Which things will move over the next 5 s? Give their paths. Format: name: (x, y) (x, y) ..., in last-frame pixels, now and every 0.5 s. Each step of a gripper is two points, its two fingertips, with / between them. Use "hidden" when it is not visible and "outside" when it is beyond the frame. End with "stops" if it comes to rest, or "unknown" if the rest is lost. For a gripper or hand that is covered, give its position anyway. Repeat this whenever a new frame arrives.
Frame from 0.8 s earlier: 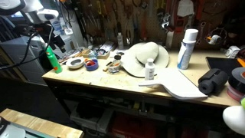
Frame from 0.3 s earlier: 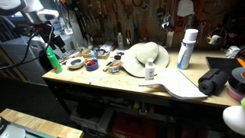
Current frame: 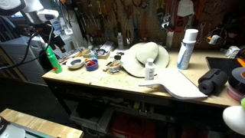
small red-orange object: (90, 63) (90, 63) (90, 63) (90, 63) (90, 63) (90, 63) (91, 63) (90, 63) (87, 58) (83, 58) (79, 58)
gripper: (65, 52)/(56, 50) (65, 52)/(56, 50) (69, 52)/(61, 49) (80, 59)/(76, 55) (86, 59)/(82, 56) (89, 62)/(84, 59) (90, 65)/(86, 62) (90, 65)/(87, 62) (85, 58)/(81, 56) (76, 54)/(71, 53) (73, 56)/(68, 55)

